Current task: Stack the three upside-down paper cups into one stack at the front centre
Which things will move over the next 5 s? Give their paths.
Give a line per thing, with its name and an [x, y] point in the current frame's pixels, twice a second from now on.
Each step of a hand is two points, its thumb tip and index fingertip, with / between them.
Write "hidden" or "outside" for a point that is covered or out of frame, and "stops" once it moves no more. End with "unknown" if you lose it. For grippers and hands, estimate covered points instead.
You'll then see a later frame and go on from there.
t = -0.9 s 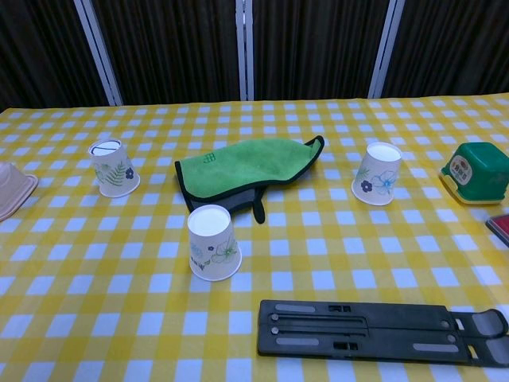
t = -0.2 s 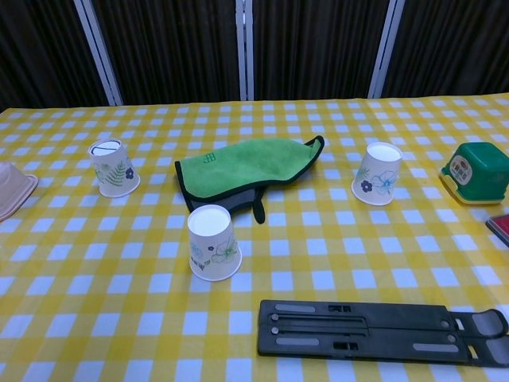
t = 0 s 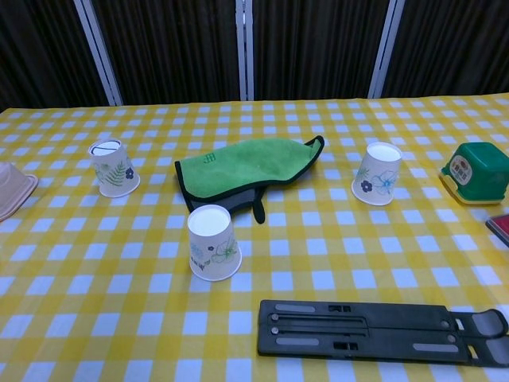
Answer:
white floral paper cup with black line on base: [114, 168] [114, 168] [114, 168] [114, 168] [113, 171] [131, 115] [162, 147] [181, 191] [207, 231] [213, 239] [213, 239]
left robot hand: outside outside [60, 161]/[88, 115] [87, 160]/[111, 128] [99, 167]/[115, 143] [111, 111]/[127, 79] [130, 142]/[166, 105] [151, 186]/[189, 151] [168, 222]/[227, 145] outside outside

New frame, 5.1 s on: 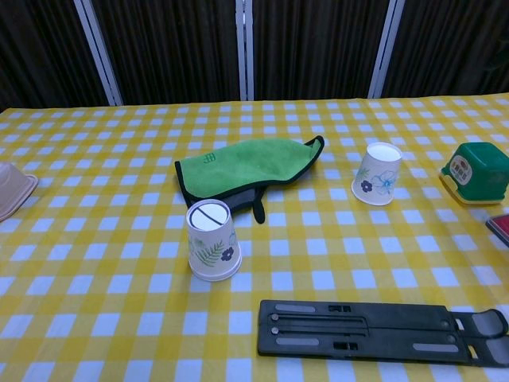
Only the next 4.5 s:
white paper cup with blue flower: [377, 174] [377, 174] [377, 174] [376, 172] [349, 155] [269, 144] [214, 169] [212, 189] [213, 207] [212, 224]
right robot hand: outside [397, 149]/[371, 104] [384, 167]/[364, 137] [389, 169]/[370, 143] [362, 152]/[343, 124] [284, 140]/[259, 102] [227, 169]/[201, 128] [224, 188]/[198, 148] [226, 200]/[198, 159] [256, 194]/[224, 145]

